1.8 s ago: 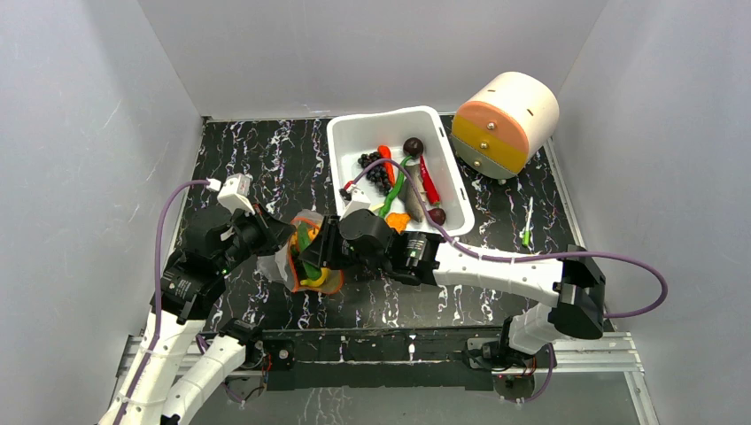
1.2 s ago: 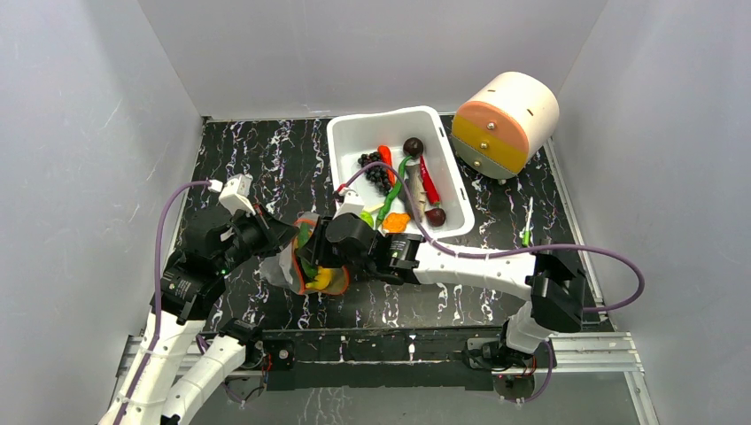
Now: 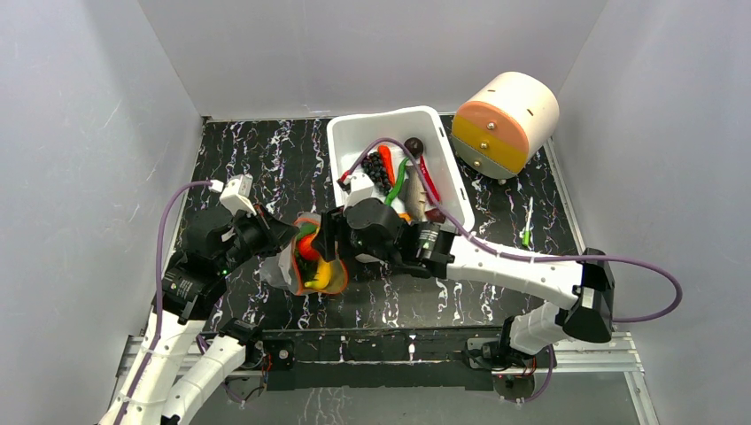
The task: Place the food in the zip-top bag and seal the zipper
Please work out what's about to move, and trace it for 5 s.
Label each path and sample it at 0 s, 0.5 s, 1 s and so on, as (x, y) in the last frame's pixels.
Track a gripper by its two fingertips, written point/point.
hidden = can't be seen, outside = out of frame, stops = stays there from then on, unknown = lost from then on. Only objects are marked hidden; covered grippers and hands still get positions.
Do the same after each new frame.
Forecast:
dark grape bunch: (375, 171) (375, 171) hidden hidden hidden hidden (373, 173) (375, 175) (381, 180) (378, 188) (360, 216)
robot's right gripper: (315, 243)/(331, 236) (362, 202)/(379, 196) (370, 182)/(386, 175) (369, 185)/(386, 178) (372, 186)/(389, 179) (375, 188)/(383, 185) (377, 185)/(382, 183) (382, 174)/(387, 173) (393, 170)/(397, 168) (373, 197)/(376, 195) (363, 226)/(366, 224)

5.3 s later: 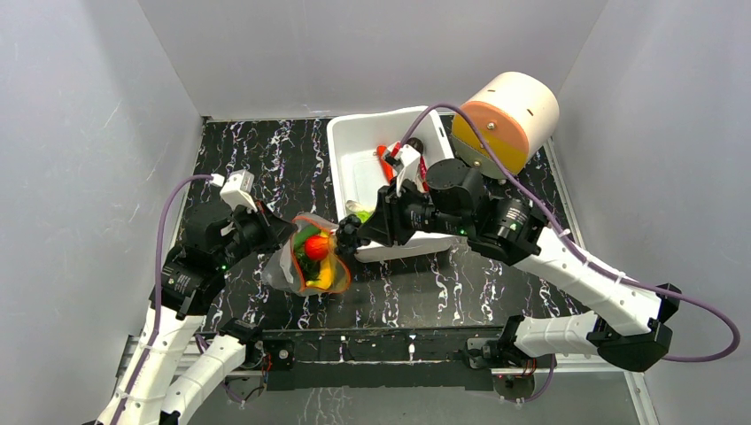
dark grape bunch: (349, 234) (327, 245) (314, 251) (312, 255) (314, 260) (319, 263) (316, 263) (314, 263) (312, 262) (309, 254) (310, 251)
red tomato: (317, 247) (315, 248) hidden hidden hidden hidden hidden (322, 248) (320, 246) (314, 236) (311, 230)
robot's right gripper: (359, 231)/(361, 229) (339, 240)/(341, 238) (320, 247)/(323, 245) (316, 248)/(319, 246) (313, 257)/(319, 253) (305, 253)/(320, 243) (322, 244)/(336, 236) (337, 268)/(348, 262) (335, 267)/(335, 267) (307, 231)/(307, 231) (300, 225)/(300, 225)

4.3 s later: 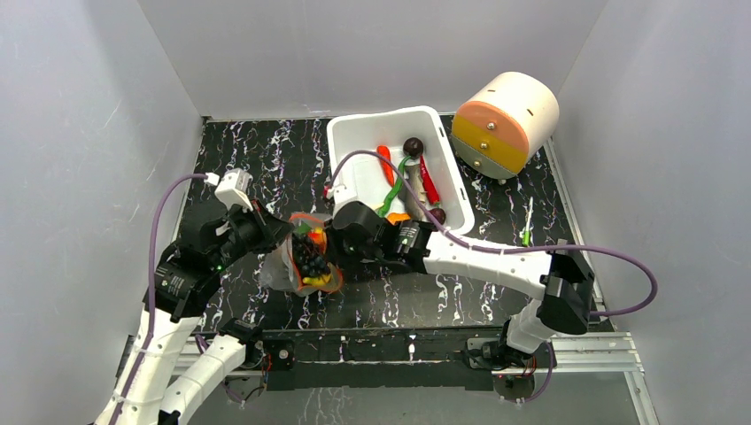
robot's right gripper: (325, 256)/(325, 256) (303, 229)/(303, 229) (304, 221)/(304, 220) (319, 211)/(328, 207) (364, 157)/(374, 154) (390, 175)/(397, 174) (396, 169)/(403, 167) (397, 172)/(403, 171) (387, 165)/(399, 162) (379, 157)/(396, 154) (377, 152)/(393, 150)

